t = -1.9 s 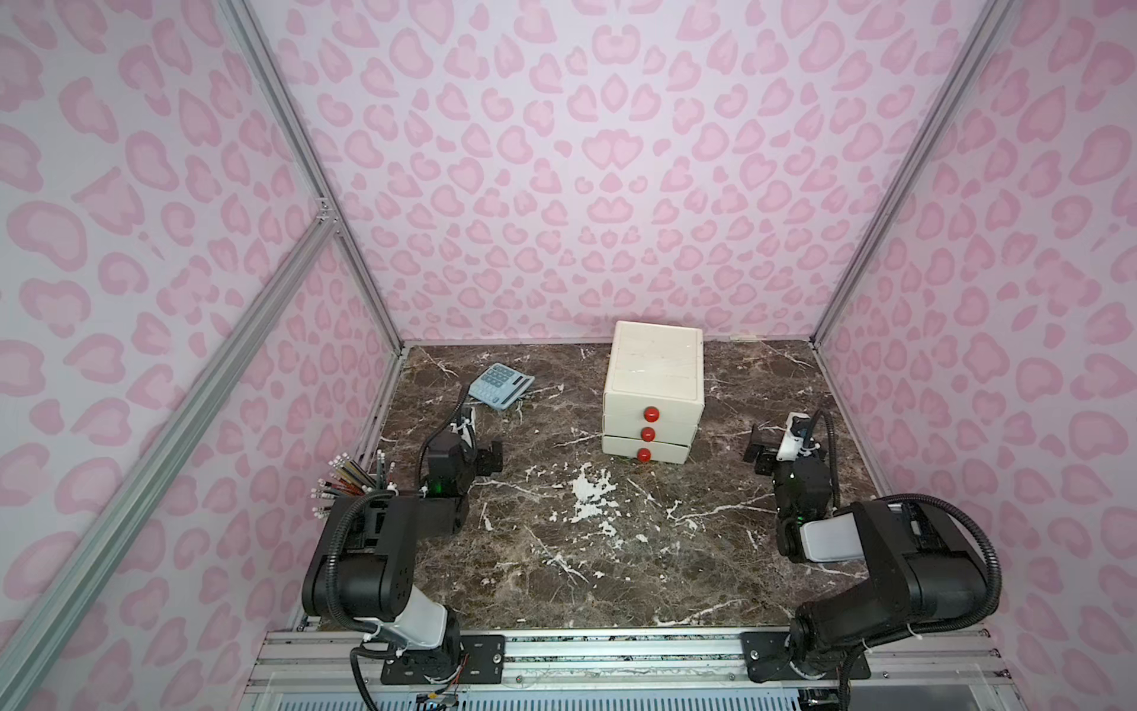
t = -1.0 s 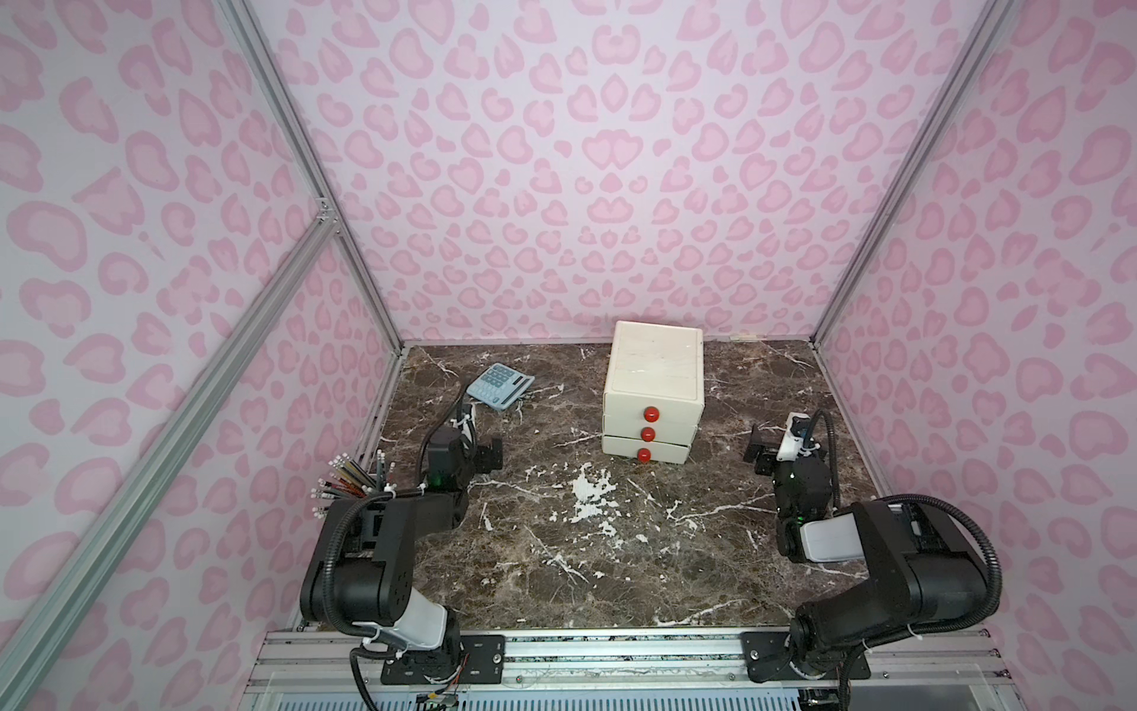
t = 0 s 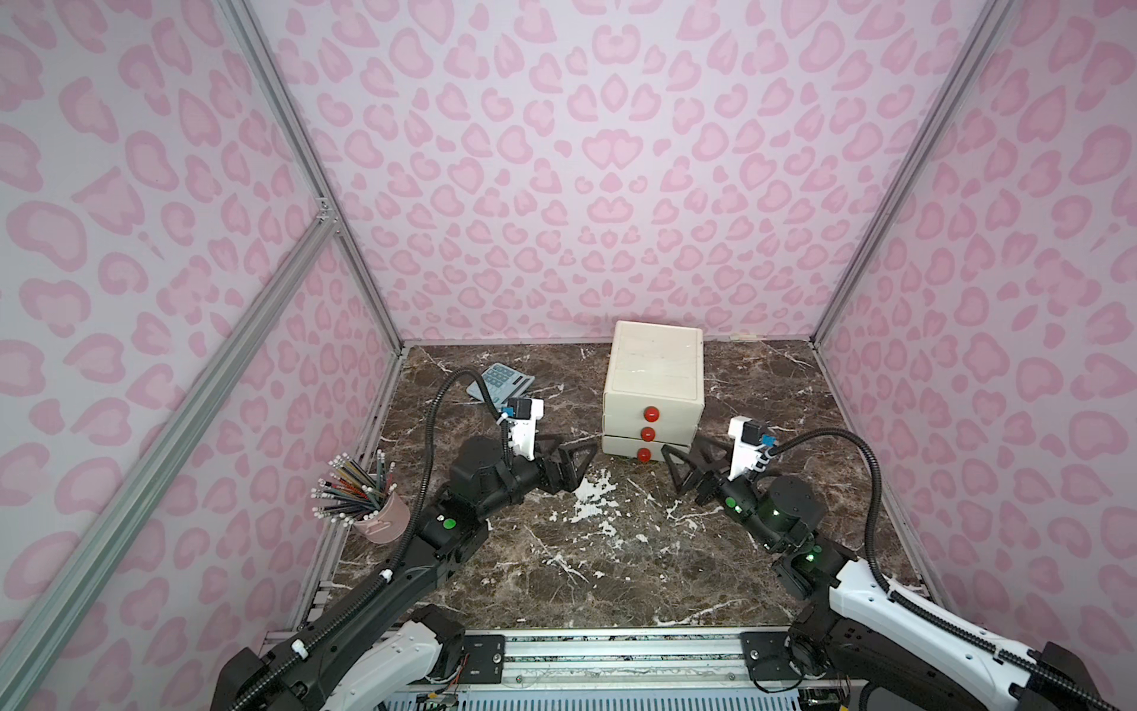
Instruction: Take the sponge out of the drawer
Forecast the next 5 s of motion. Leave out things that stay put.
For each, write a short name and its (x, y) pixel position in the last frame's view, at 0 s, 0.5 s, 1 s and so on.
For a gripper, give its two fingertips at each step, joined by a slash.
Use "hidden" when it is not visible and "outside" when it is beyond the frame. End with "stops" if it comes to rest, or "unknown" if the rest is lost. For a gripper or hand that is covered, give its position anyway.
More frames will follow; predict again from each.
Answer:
cream drawer with red knob: (652, 375) (652, 375) (652, 375) (650, 369) (646, 361) (646, 360) (645, 359) (645, 359) (643, 361) (632, 375) (621, 395)
robot's left gripper: (564, 437)/(597, 446) (575, 424)/(611, 430) (597, 415)/(633, 420) (586, 399)/(622, 404) (578, 380)/(612, 383) (597, 394)/(621, 401) (619, 392)/(639, 394) (623, 390)/(635, 390) (622, 391)/(632, 390) (608, 406)/(619, 406) (586, 432)/(597, 432)
robot's right gripper: (665, 445)/(695, 435) (654, 430)/(688, 418) (725, 369)/(759, 379) (696, 382)/(724, 386) (687, 375)/(716, 377) (691, 326)/(723, 325) (658, 341)/(684, 334) stops

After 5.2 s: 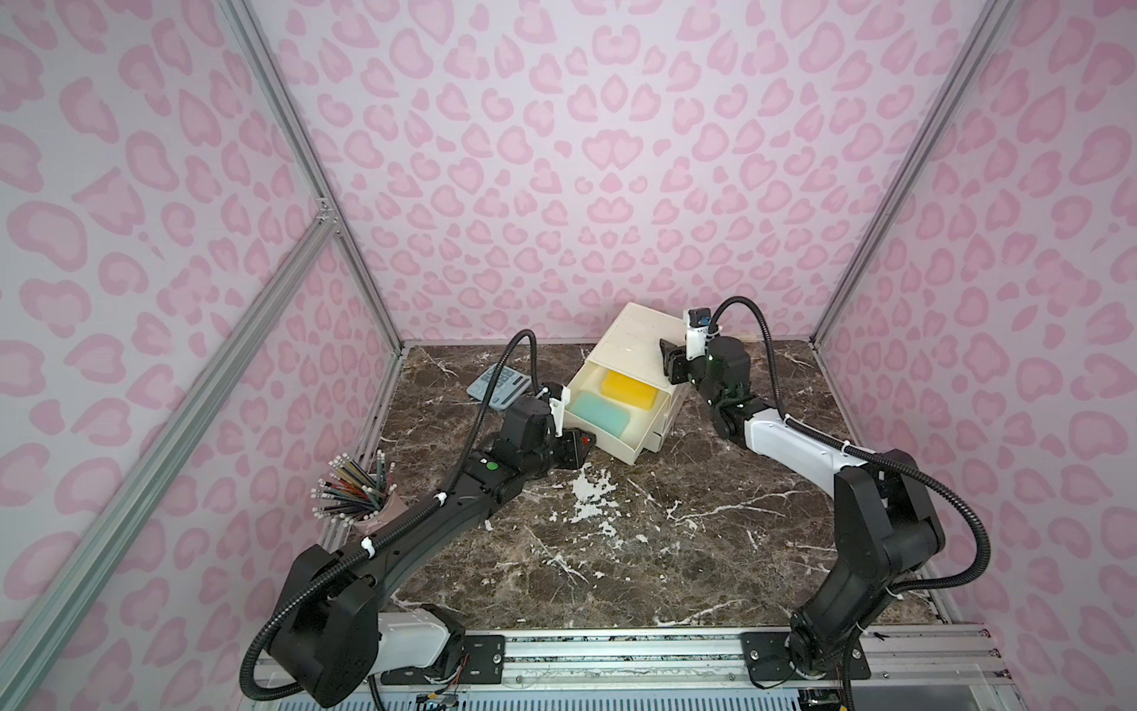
orange-yellow sponge: (629, 387) (625, 395) (625, 395) (627, 395) (628, 396) (630, 395) (633, 396) (607, 397) (549, 405) (498, 428) (507, 448)
robot's left gripper: (581, 438)/(593, 438) (573, 451)/(585, 451) (552, 452)/(590, 453) (582, 396)/(623, 410) (597, 388)/(628, 400) (596, 388)/(621, 395) (614, 388)/(615, 389) (601, 381)/(602, 381) (517, 400)/(519, 400) (465, 429)/(466, 429) (486, 445)/(488, 445)

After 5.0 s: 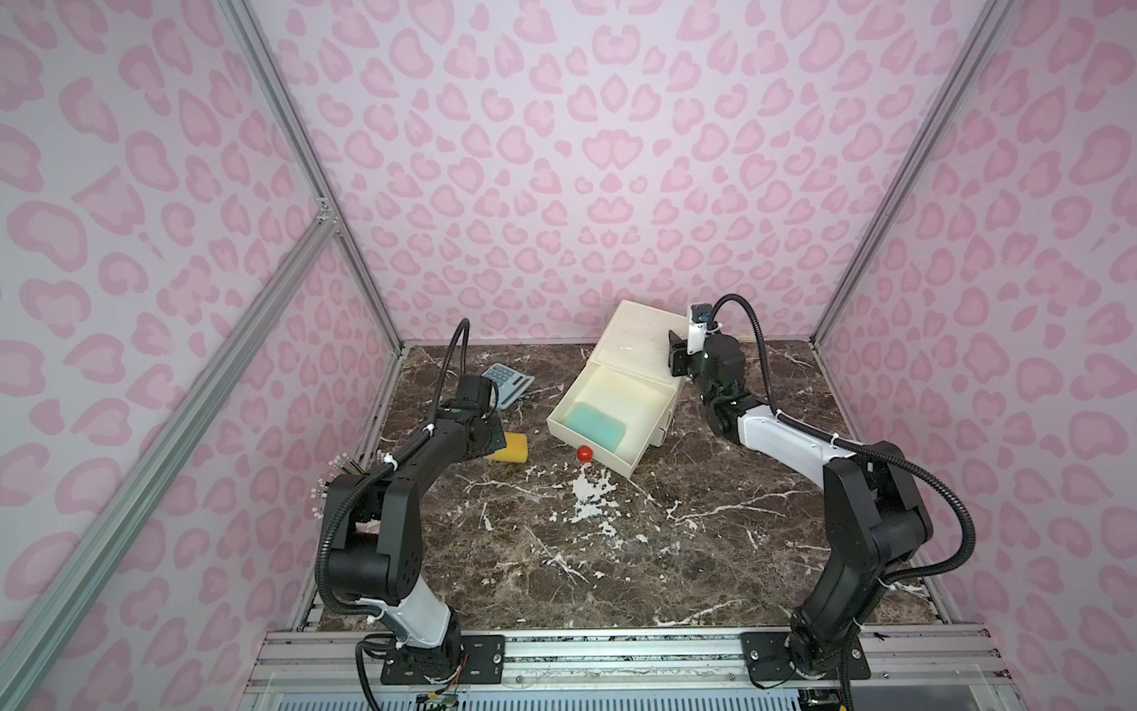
teal sponge: (597, 425) (597, 425) (597, 425) (597, 425) (597, 425) (597, 425) (598, 426) (599, 428) (600, 430) (612, 428) (621, 420)
robot's left gripper: (485, 444)/(487, 444) (488, 451)/(489, 451) (488, 445)/(491, 444) (476, 448)/(497, 442) (464, 428)/(502, 418) (491, 410)/(525, 405) (570, 403)/(601, 412) (582, 409)/(612, 422) (586, 417)/(614, 432) (604, 408)/(632, 421) (602, 392)/(634, 404)

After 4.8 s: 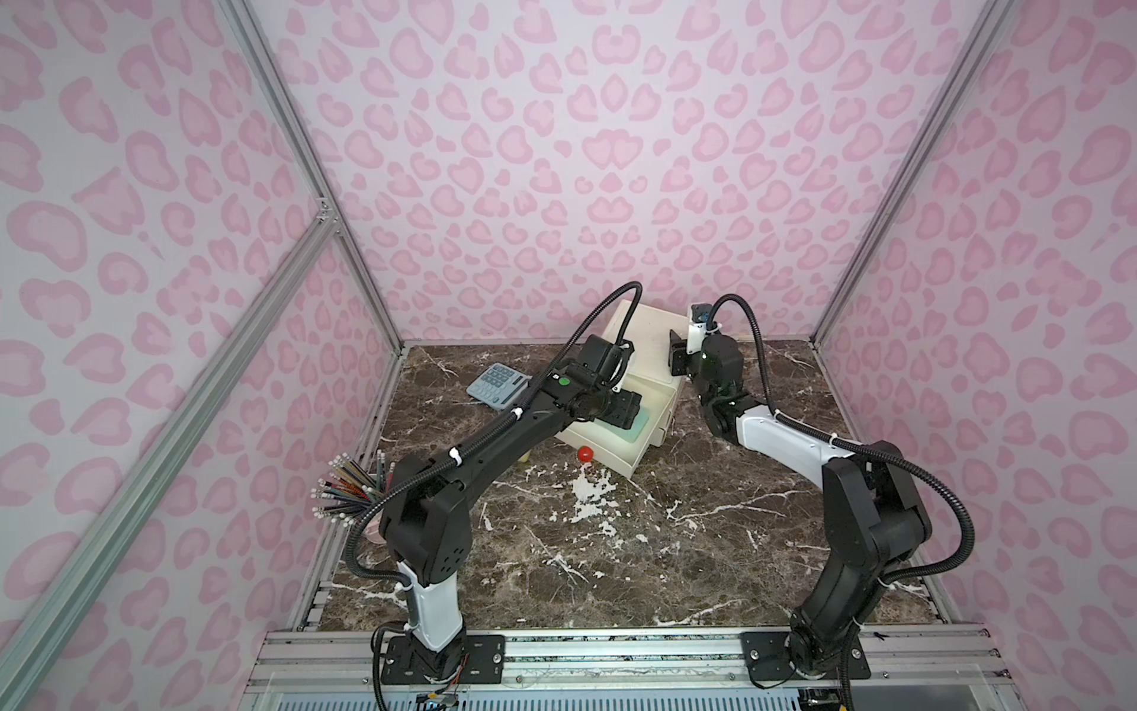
teal sponge: (622, 421) (620, 418) (619, 419) (617, 415) (613, 408) (571, 397) (532, 444) (504, 487) stops
robot's left gripper: (610, 399)/(639, 410) (588, 395)/(615, 406) (588, 399)/(613, 408) (600, 405)/(606, 406) (599, 399)/(600, 399) (553, 385)/(555, 386) (485, 434)/(487, 434) (485, 484)/(487, 484) (489, 479)/(491, 479) (483, 476)/(493, 477) (477, 473)/(495, 474)

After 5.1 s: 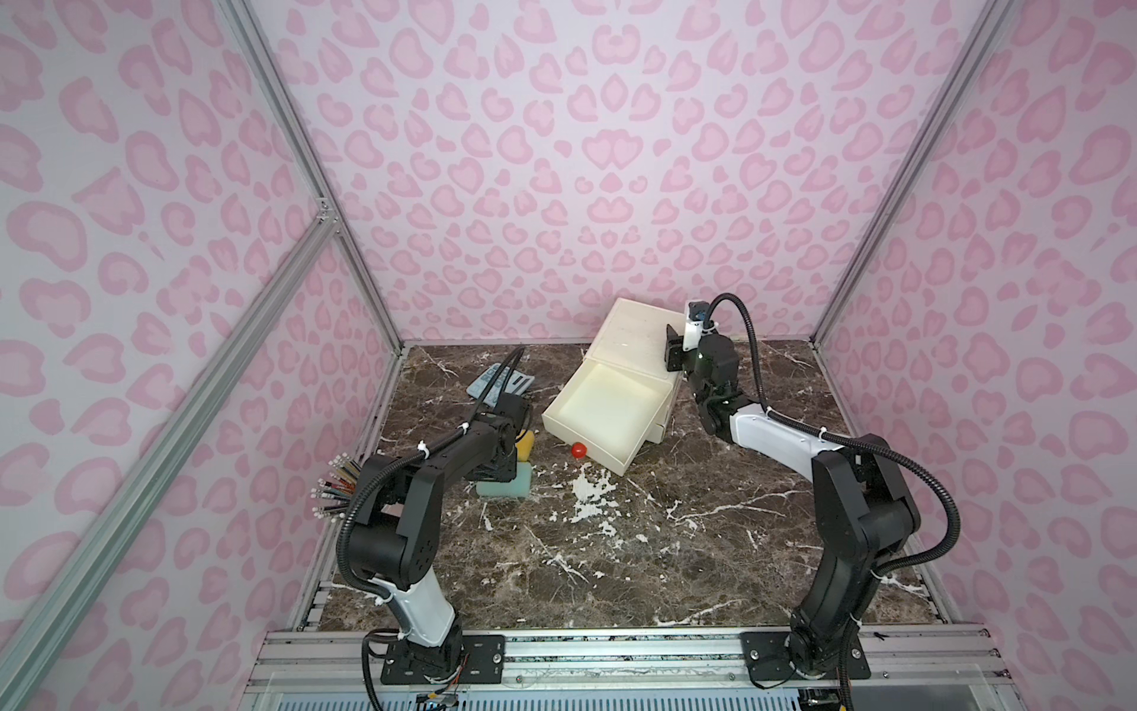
cream drawer cabinet: (638, 368) (638, 368) (638, 368) (640, 366) (654, 361) (659, 359) (659, 359) (657, 362) (648, 374) (645, 387) (636, 386)
cream drawer with red knob: (606, 414) (606, 414) (606, 414) (613, 411) (640, 403) (650, 400) (650, 400) (649, 399) (645, 390) (647, 375) (638, 368)
robot's left gripper: (475, 473)/(495, 474) (462, 453)/(509, 450) (497, 459)/(544, 464) (526, 435)/(571, 440) (541, 415)/(584, 421) (545, 412)/(588, 418) (546, 413)/(589, 420) (548, 416)/(590, 423) (552, 418)/(594, 425) (556, 411)/(598, 419) (553, 398)/(595, 406)
robot's right gripper: (668, 330)/(691, 328) (668, 330)/(692, 328) (668, 330)/(691, 327) (668, 329)/(691, 327) (683, 319)/(708, 316) (691, 318)/(714, 314) (722, 291)/(736, 292) (710, 292)/(713, 292) (679, 315)/(684, 312) (677, 327)/(687, 322) (680, 333)/(693, 328)

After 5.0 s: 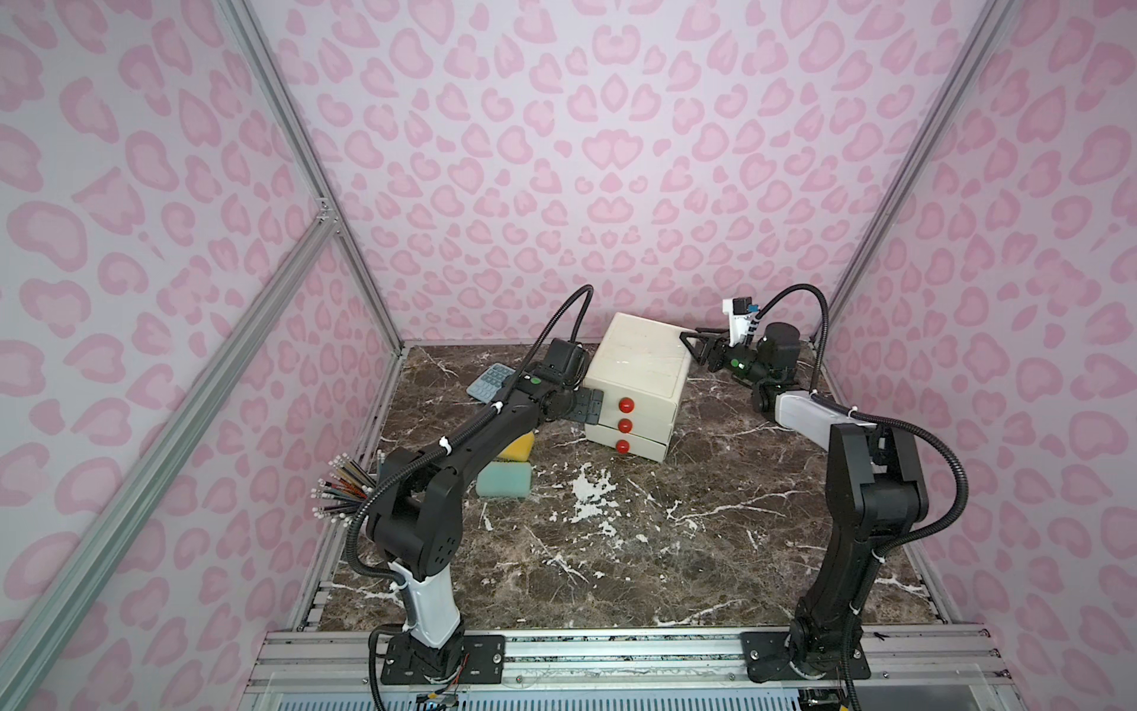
cream drawer with red knob: (636, 391) (634, 389) (634, 389) (633, 387) (633, 387) (633, 385) (632, 386) (627, 396) (615, 419) (606, 430) (604, 428)
bright yellow sponge: hidden hidden hidden hidden hidden hidden hidden (609, 409) (593, 428) (585, 437) (583, 434)
robot's left gripper: (553, 398)/(595, 406) (543, 406)/(586, 414) (583, 425)/(617, 431) (596, 432)/(625, 435) (601, 421)/(625, 422) (607, 418)/(626, 418) (611, 416)/(624, 416) (598, 430)/(607, 430) (579, 454)/(589, 454) (567, 467)/(577, 467) (565, 468)/(567, 468)
robot's right gripper: (680, 333)/(693, 328) (687, 338)/(704, 334) (668, 326)/(691, 316) (635, 349)/(659, 338) (635, 350)/(659, 339) (634, 351)/(657, 340) (632, 349)/(656, 339) (632, 341)/(655, 331) (634, 338)/(658, 329) (639, 336)/(663, 327) (644, 334)/(669, 326)

